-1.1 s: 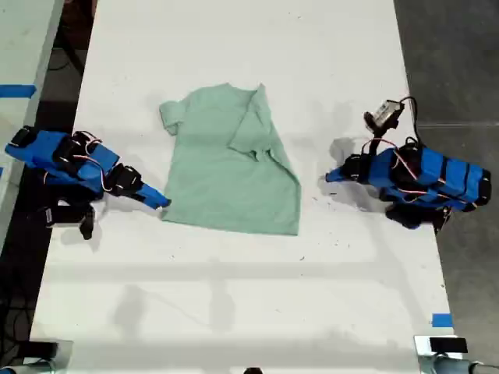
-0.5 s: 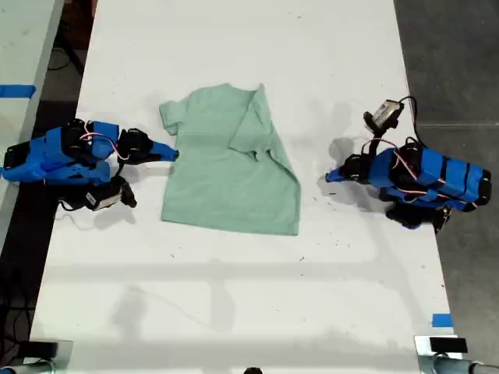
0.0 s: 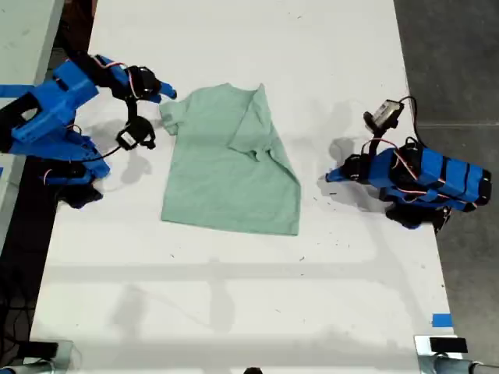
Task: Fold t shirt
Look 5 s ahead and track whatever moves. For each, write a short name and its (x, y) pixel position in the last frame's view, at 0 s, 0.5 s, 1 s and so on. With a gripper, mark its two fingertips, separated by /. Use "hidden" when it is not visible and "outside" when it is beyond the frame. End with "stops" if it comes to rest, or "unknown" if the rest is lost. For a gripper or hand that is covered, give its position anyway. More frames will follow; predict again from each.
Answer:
robot's left gripper: (168, 96)/(176, 94) (171, 102)/(179, 101) (166, 102)/(167, 102) (218, 115)/(218, 115) (207, 92)/(207, 92) (160, 140)/(160, 140) (177, 163)/(177, 163) stops

